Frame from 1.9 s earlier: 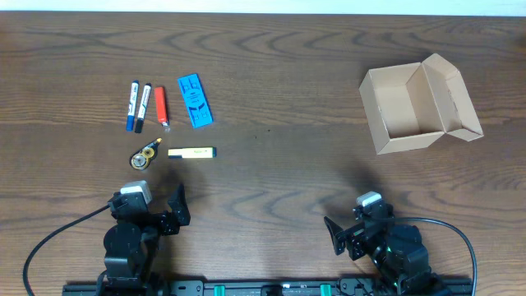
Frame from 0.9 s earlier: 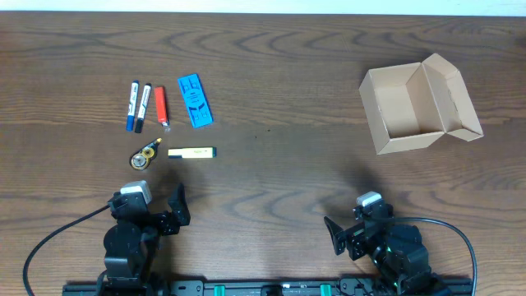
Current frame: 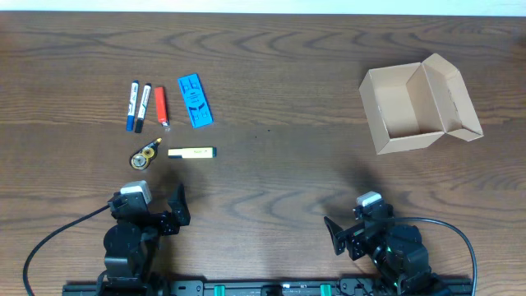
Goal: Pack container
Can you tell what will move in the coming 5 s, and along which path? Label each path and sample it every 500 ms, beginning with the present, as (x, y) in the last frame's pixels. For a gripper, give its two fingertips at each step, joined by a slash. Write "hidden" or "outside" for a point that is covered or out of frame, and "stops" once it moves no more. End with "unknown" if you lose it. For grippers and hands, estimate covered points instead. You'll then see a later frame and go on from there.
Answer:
open cardboard box: (420, 104) (420, 104) (420, 104) (420, 104) (420, 104) (398, 102) (338, 106) (286, 109) (278, 101) (278, 105) (278, 106)
robot's right gripper: (326, 219)/(361, 202) (338, 201)/(369, 206) (340, 183)/(367, 192) (388, 136)/(417, 166) (413, 130)/(436, 165) (412, 138)/(416, 143) (381, 122)/(381, 122) (324, 118)/(324, 118) (318, 112)/(318, 112) (306, 115)/(323, 115) (302, 110)/(335, 110)

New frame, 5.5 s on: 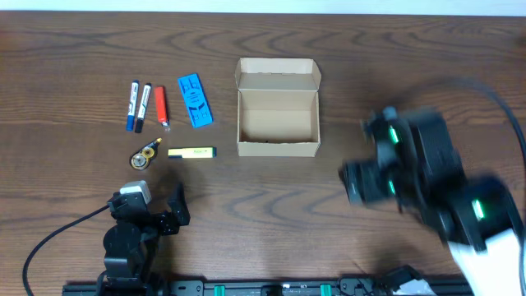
blue whiteboard eraser: (195, 100) (195, 100) (195, 100) (195, 100) (195, 100) (195, 100) (195, 100) (195, 100) (195, 100) (191, 105) (194, 83)
robot's left gripper: (142, 190)/(180, 185) (142, 190)/(180, 185) (142, 190)/(180, 185) (172, 190)/(205, 193) (138, 169)/(179, 160) (149, 123)/(188, 112) (168, 121)/(204, 110) (175, 96)/(209, 86) (176, 109)/(208, 98) (184, 109)/(200, 103) (182, 87)/(200, 84)
robot's right gripper: (340, 173)/(379, 165) (358, 249)/(401, 233) stops

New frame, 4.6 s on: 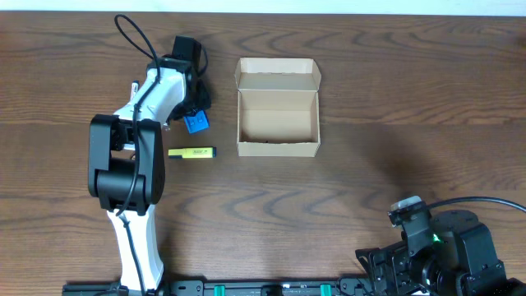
blue whiteboard eraser: (191, 106) (195, 77) (247, 104) (274, 121) (276, 128) (275, 132) stops
robot's left gripper: (183, 111)/(199, 106) (188, 80)/(207, 79) (244, 97)/(255, 114) (275, 108)/(276, 127) (273, 122)/(272, 138) (273, 120)/(272, 139) (267, 114)/(269, 140) (248, 69)/(263, 100) (136, 61)/(171, 73) (148, 83)/(174, 86) (137, 97)/(159, 97)

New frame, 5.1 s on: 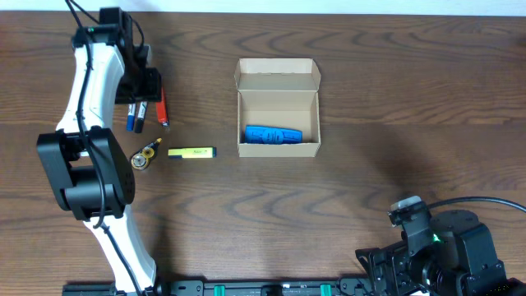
red stapler: (162, 108) (162, 108) (162, 108) (162, 108) (163, 111) (197, 75) (258, 93) (268, 109) (265, 112) stops
robot's left gripper: (138, 102)/(160, 101) (150, 109)/(172, 108) (157, 107)/(180, 104) (159, 111)/(176, 109) (164, 118)/(169, 117) (185, 73)/(190, 74) (273, 101)/(273, 107) (264, 107)/(264, 112) (261, 107)/(261, 111) (259, 101)/(260, 115) (248, 90)/(252, 106)

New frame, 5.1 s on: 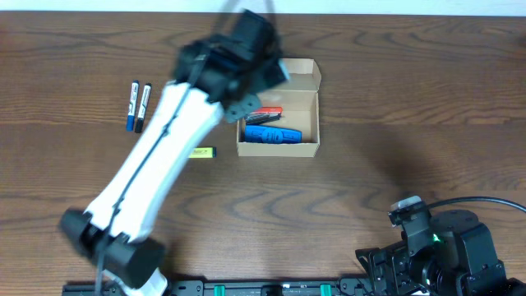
robot's left gripper: (228, 84)/(237, 101) (153, 103)/(163, 104) (141, 129)/(152, 130) (137, 141)/(150, 147) (120, 149)/(144, 158) (124, 150)/(151, 162) (128, 145)/(154, 158) (137, 150)/(149, 156) (138, 151)/(150, 153) (165, 98)/(178, 103) (250, 101)/(258, 112)

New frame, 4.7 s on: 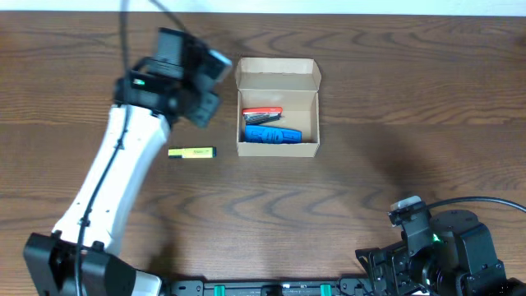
robot's left gripper: (202, 95)/(212, 103) (261, 109)/(265, 121) (264, 116)/(264, 128) (265, 114)/(265, 135) (258, 90)/(267, 114) (182, 97)/(205, 101) (155, 107)/(197, 87) (162, 144)/(189, 113) (181, 163)/(204, 135) (187, 171)/(205, 143) (191, 170)/(203, 147)

